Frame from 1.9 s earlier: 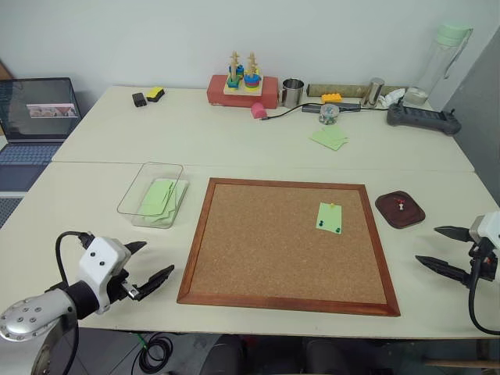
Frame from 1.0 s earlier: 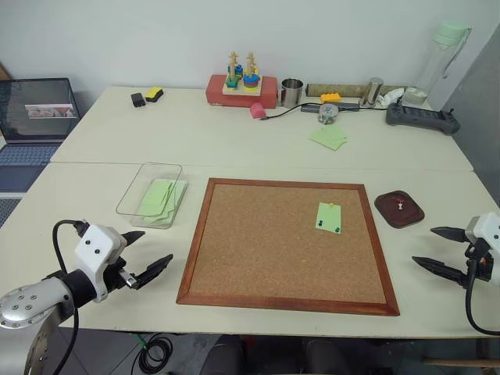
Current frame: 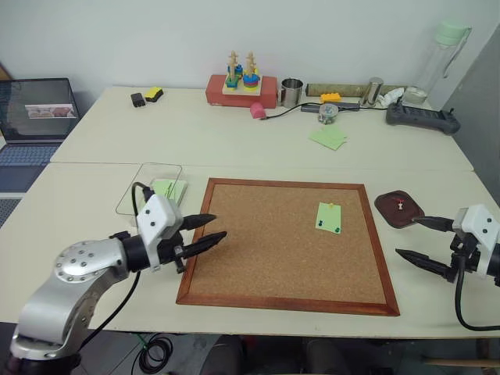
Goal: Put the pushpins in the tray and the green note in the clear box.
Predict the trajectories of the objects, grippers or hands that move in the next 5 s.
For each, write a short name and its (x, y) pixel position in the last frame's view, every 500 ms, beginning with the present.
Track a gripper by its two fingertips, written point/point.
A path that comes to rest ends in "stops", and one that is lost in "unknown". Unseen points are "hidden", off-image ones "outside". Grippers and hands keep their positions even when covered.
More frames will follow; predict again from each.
left gripper: (217, 216)/(227, 233) (261, 235)/(264, 241) (280, 242)/(280, 243) stops
right gripper: (412, 220)/(395, 250) (369, 203)/(352, 233) (344, 192)/(327, 216) (337, 191)/(323, 210) (335, 196)/(326, 208) (332, 200)/(329, 205) (329, 197)/(329, 199) (328, 195)/(328, 197) stops

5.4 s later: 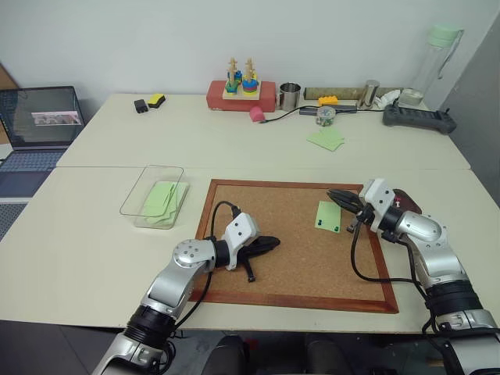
right gripper: (327, 191)/(327, 193) (366, 179)/(366, 182) (400, 189)/(399, 191) (408, 198)/(399, 205) (376, 207)/(363, 222) (347, 215)/(336, 233) (337, 221)/(332, 231) (332, 227)/(331, 229) (330, 224)/(329, 227) (328, 220)/(326, 223) (329, 220)/(327, 222)

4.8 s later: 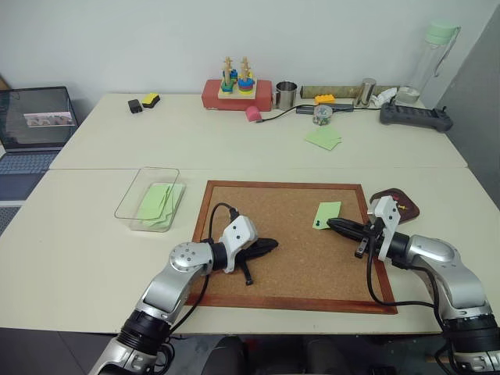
green paper note: (327, 216) (327, 217) (327, 218) (327, 219) (327, 219) (327, 219) (327, 219) (327, 219) (328, 219) (327, 216) (320, 199)
right gripper: (328, 220)/(327, 223) (330, 219)/(329, 222) (331, 219)/(330, 221) (343, 212)/(342, 214) (394, 197)/(392, 200) (370, 202)/(365, 210) (347, 207)/(338, 220) (325, 216)/(318, 229) (315, 220)/(311, 227) (314, 219)/(313, 221) (307, 206)/(306, 209)

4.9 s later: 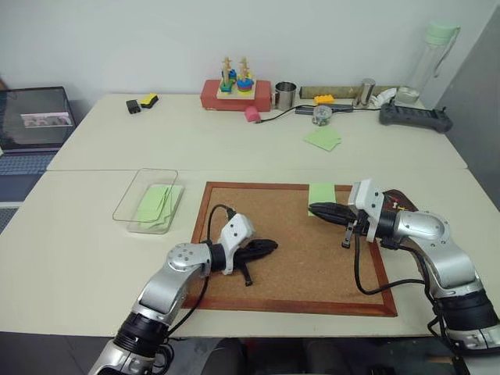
green paper note: (322, 200) (310, 197) (299, 195) (291, 193) (290, 200) (279, 195) (270, 193) (270, 192) (270, 192) (207, 181) (127, 166)
left gripper: (277, 244)/(277, 246) (282, 226)/(282, 228) (286, 207)/(287, 210) (291, 193)/(291, 195) (290, 199)/(291, 202) (280, 194)/(280, 196) (270, 193)/(271, 195) (270, 191)/(271, 194) (270, 191)/(271, 194) (207, 180)/(208, 183) (127, 166)/(129, 169)
right gripper: (309, 205)/(308, 209) (299, 208)/(298, 211) (288, 211)/(288, 214) (280, 213)/(279, 216) (280, 214)/(279, 217) (335, 181)/(334, 185) (386, 195)/(385, 197) (387, 195)/(386, 198) (392, 192)/(384, 200) (344, 183)/(336, 202) (280, 173)/(279, 202)

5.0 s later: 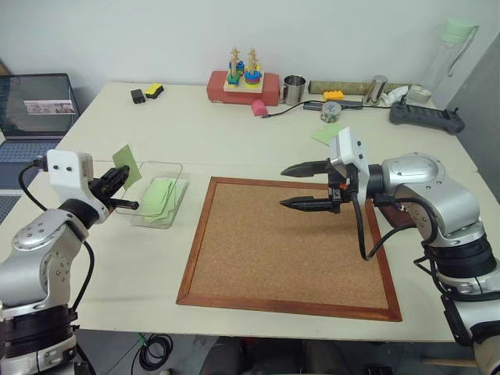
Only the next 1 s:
green paper note: (127, 166) (136, 182) (142, 198)
left gripper: (127, 166)/(129, 169) (127, 169)/(144, 174) (122, 170)/(157, 177)
right gripper: (280, 173)/(279, 202) (285, 175)/(283, 203) (291, 177)/(288, 204)

